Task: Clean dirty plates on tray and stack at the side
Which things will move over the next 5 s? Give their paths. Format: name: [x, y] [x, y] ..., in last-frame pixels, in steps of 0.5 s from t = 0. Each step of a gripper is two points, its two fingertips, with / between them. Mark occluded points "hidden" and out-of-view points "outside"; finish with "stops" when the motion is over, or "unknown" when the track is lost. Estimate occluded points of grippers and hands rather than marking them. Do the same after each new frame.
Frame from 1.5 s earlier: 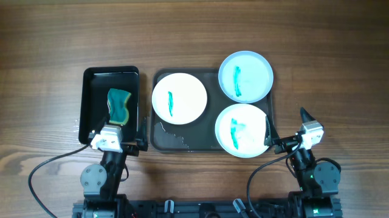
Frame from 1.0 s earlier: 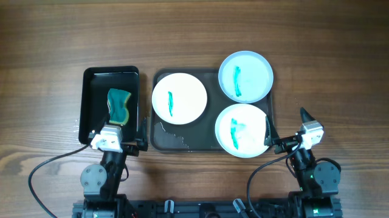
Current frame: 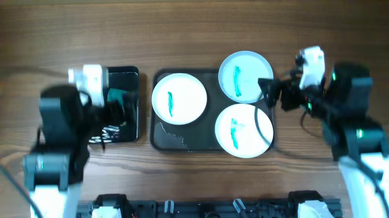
green and yellow sponge: [119, 107] [118, 108] [118, 109] [118, 110] [118, 109] [136, 107] [159, 105] [180, 105] [183, 101] [194, 104] [192, 107]
robot's left gripper: [99, 92]/[135, 94] [123, 87]/[151, 81] [105, 94]/[135, 84] [103, 99]/[132, 91] [109, 107]/[123, 105] [123, 101]/[123, 101] [171, 85]/[172, 85] [171, 101]/[171, 101] [165, 99]/[165, 99] [187, 90]/[187, 90] [191, 106]/[192, 106]
robot's right gripper: [260, 82]/[291, 73] [228, 80]/[241, 81] [205, 98]/[208, 98] [204, 99]/[204, 99] [204, 98]/[204, 98] [204, 97]/[204, 97] [204, 97]/[204, 97] [206, 100]/[206, 100] stops

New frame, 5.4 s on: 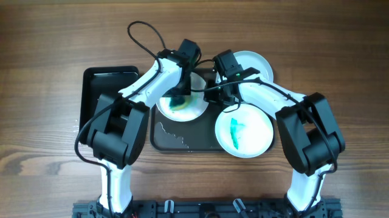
green and yellow sponge: [180, 101] [165, 88] [150, 74] [150, 74] [150, 74] [150, 74] [150, 74] [154, 78] [161, 86] [168, 95] [176, 94]
white plate: [182, 96] [189, 95] [196, 94] [197, 78] [191, 92] [185, 105] [183, 99] [183, 95] stops
robot's left gripper: [174, 93]/[174, 93] [166, 76]/[166, 76] [146, 64]/[146, 64] [146, 64]/[146, 64] [146, 64]/[146, 64] [146, 64]/[146, 64] [146, 64]/[146, 64] [162, 75]/[162, 75] [171, 89]/[171, 89] [169, 92]/[169, 92] [172, 79]/[172, 79]
robot's right gripper: [207, 99]/[208, 99] [207, 99]/[208, 99] [221, 90]/[222, 90] [215, 77]/[215, 77] [221, 88]/[221, 88] [207, 91]/[219, 88] [204, 94]/[205, 94] [209, 97]/[210, 97] stops

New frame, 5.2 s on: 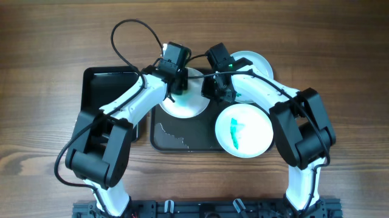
green and yellow sponge: [179, 88] [175, 82] [142, 70] [144, 71] [148, 71] [148, 71] [148, 71] [148, 71] [165, 93] [180, 111] [186, 112]
white plate: [184, 93] [184, 93] [190, 74] [218, 61] [276, 75] [309, 99] stops
white plate: [244, 130] [244, 130] [244, 130] [244, 130] [244, 130] [240, 129] [231, 128] [221, 126] [204, 114] [190, 105] [189, 106]
robot's left gripper: [175, 77]/[175, 77] [173, 76]/[173, 76] [139, 69]/[139, 69] [139, 69]/[139, 69] [145, 70]/[146, 70] [145, 70]/[146, 70] [145, 70]/[146, 70] [145, 70]/[146, 70] [155, 77]/[155, 77] [184, 103]/[184, 103] [180, 103]/[180, 103]
robot's right gripper: [209, 96]/[210, 97] [209, 96]/[209, 96] [213, 74]/[213, 74] [225, 71]/[225, 71] [333, 88]/[333, 88] [312, 115]/[317, 121] [270, 133]/[275, 135] [248, 128]/[248, 129] [217, 113]/[218, 113] [216, 111]/[216, 112] [214, 112]/[214, 112]

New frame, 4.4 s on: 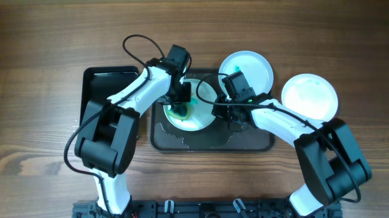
green and yellow sponge: [179, 110] [185, 112] [190, 114] [197, 105] [185, 102] [174, 98] [166, 93] [160, 87] [161, 87] stops
white plate: [190, 105] [189, 106] [188, 107] [187, 105] [187, 103] [186, 102] [188, 103] [191, 107] [218, 90] [220, 80] [249, 91]
robot's left gripper: [181, 103]/[181, 103] [194, 104]/[194, 104] [187, 111]/[187, 111] [187, 93]/[187, 93] [186, 113]/[186, 113] [191, 99]/[191, 99] [169, 80]/[169, 80] [159, 77]/[159, 77] [159, 77]/[159, 77] [163, 78]/[163, 78] [163, 78]/[163, 78]
robot's right gripper: [216, 111]/[216, 111] [215, 111]/[215, 111] [214, 113]/[214, 113] [214, 111]/[214, 111] [212, 110]/[212, 110] [212, 109]/[212, 109] [212, 110]/[214, 111] [218, 113]/[219, 113] [244, 96]/[245, 96] [248, 77]/[248, 77] [261, 93]/[261, 93]

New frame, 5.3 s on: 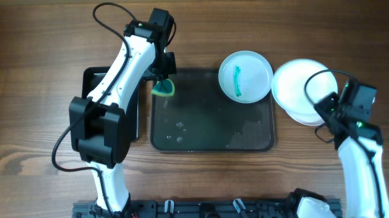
green and yellow sponge: [163, 88] [164, 87] [164, 87] [164, 87] [164, 87] [164, 87] [174, 95] [186, 101] [197, 103] [203, 101] [177, 108]
white plate: [305, 87] [306, 97] stops
pale blue plate: [246, 77] [246, 77] [246, 77] [235, 89] [218, 106] [214, 110] [204, 105] [197, 100] [196, 98] [194, 101] [190, 104]
robot's left gripper: [163, 78]/[163, 78] [164, 77]/[164, 77] [164, 77]/[164, 77] [164, 77]/[164, 77] [164, 77]/[164, 77] [164, 77]/[164, 77] [167, 77]/[168, 77] [190, 97]/[190, 97] [183, 90]/[183, 90] [207, 102]/[207, 102] [172, 103]/[172, 103]
robot's right gripper: [328, 106]/[328, 106] [326, 110]/[331, 116] [269, 86]/[277, 92] [262, 96]/[262, 96] [242, 103]/[252, 103] [237, 103]/[239, 103] [221, 107]/[221, 107] [222, 106]/[222, 106] [221, 105]/[221, 105] [220, 108]/[220, 108] [217, 107]/[217, 107]

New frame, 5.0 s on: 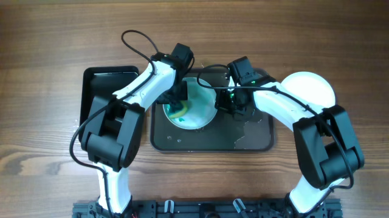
green and yellow sponge: [177, 108] [207, 105] [188, 101] [170, 97] [170, 96] [170, 96] [170, 96] [170, 96] [170, 96] [174, 97] [179, 98]
pale blue plate: [190, 104] [194, 101] [203, 105] [212, 110] [237, 84] [223, 97] [210, 104] [205, 107] [204, 106] [199, 101] [194, 94]
robot's left gripper: [172, 103]/[172, 103] [209, 101]/[209, 101] [173, 92]/[173, 92] [167, 89]/[167, 89] [168, 87]/[168, 87] [168, 87]/[168, 87] [168, 87]/[168, 87] [168, 87]/[168, 87] [168, 87]/[168, 87] [174, 87]/[174, 87] [178, 89]/[178, 89]
robot's right gripper: [217, 107]/[217, 107] [220, 106]/[220, 106] [219, 106]/[219, 106] [239, 108]/[239, 108] [249, 84]/[249, 84] [246, 87]/[246, 86] [225, 103]/[233, 104] [219, 92]/[225, 92] [225, 94]/[227, 94] [218, 98]/[218, 98] [218, 99]/[218, 99]

